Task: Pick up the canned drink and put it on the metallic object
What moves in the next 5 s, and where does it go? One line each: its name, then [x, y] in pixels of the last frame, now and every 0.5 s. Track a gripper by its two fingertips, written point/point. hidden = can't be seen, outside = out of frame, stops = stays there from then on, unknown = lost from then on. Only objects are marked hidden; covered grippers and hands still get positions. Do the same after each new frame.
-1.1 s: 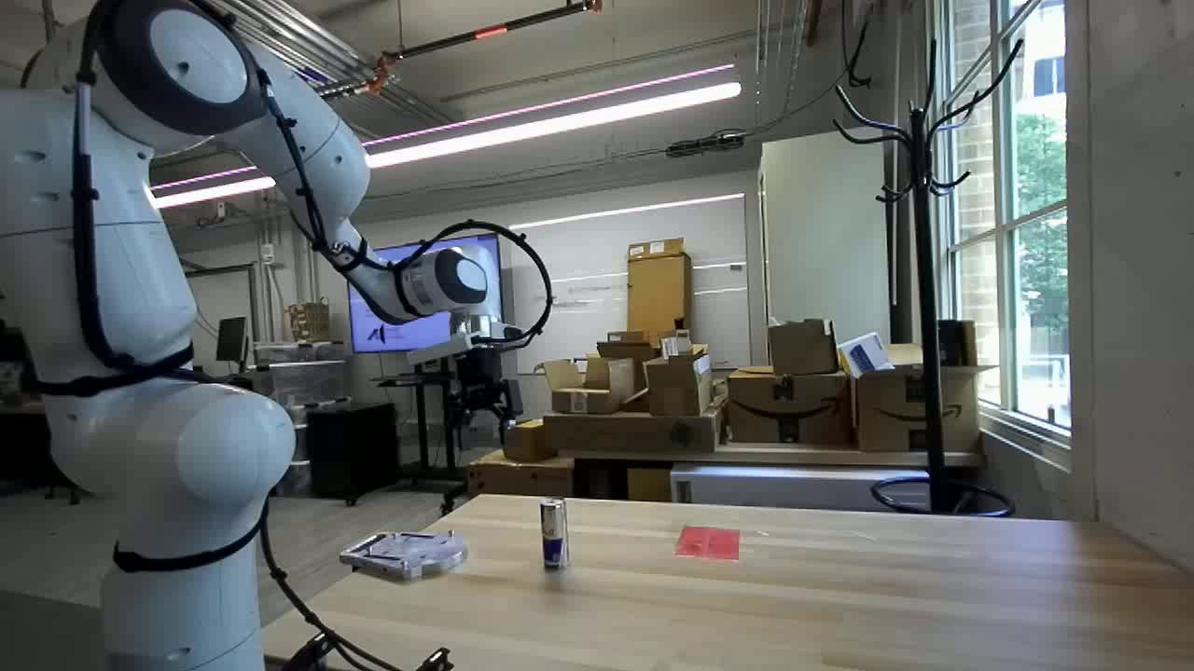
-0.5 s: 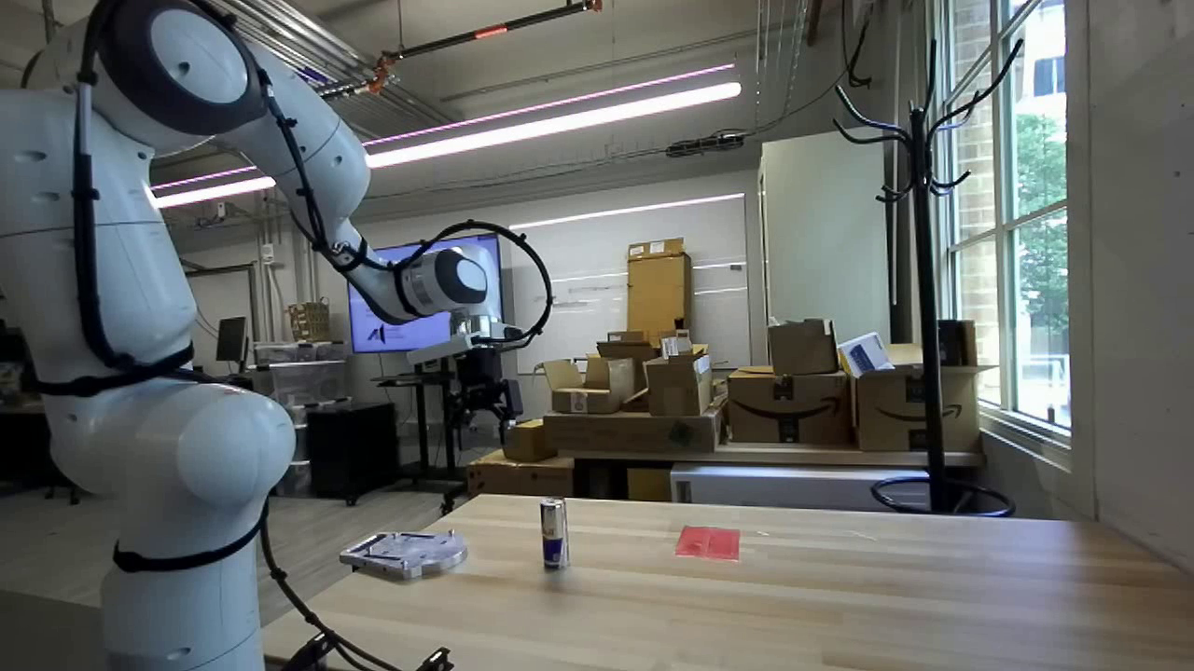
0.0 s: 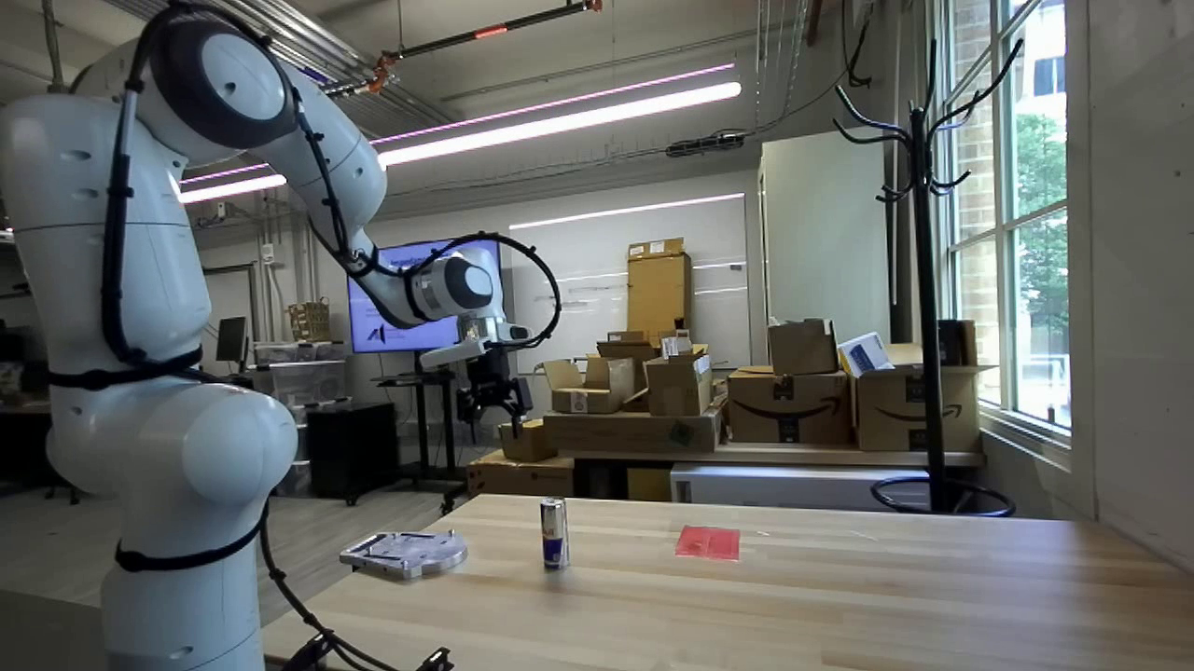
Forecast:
blue and silver drink can: [554, 533] [554, 533] [554, 533] [554, 533] [554, 533] [554, 533] [555, 533] [556, 532] [536, 512] [506, 483] [455, 491]
gripper: [519, 438]/[480, 444] [543, 448]/[506, 453] [568, 473]/[531, 478] [571, 488]/[533, 491] [574, 502]/[535, 504] [573, 512]/[534, 513] [571, 519]/[541, 520] [569, 520]/[545, 521] [561, 495]/[537, 497] [520, 467]/[495, 470] [465, 475]/[439, 482]

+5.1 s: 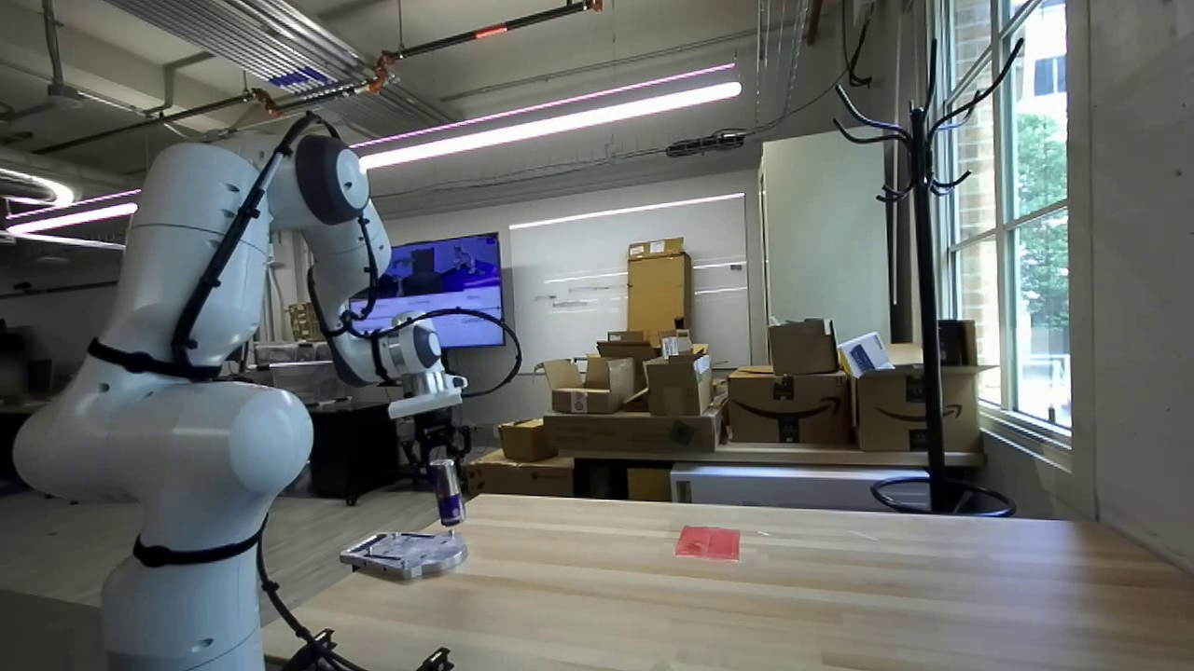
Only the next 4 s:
blue and silver drink can: [448, 492] [432, 502] [422, 511] stops
gripper: [460, 476]/[434, 483] [443, 485]/[418, 492] [435, 495]/[410, 503] [428, 501]/[403, 509] [432, 499]/[401, 508] [437, 491]/[397, 503] [446, 448]/[408, 460] [502, 414]/[463, 424] [544, 441]/[502, 445]

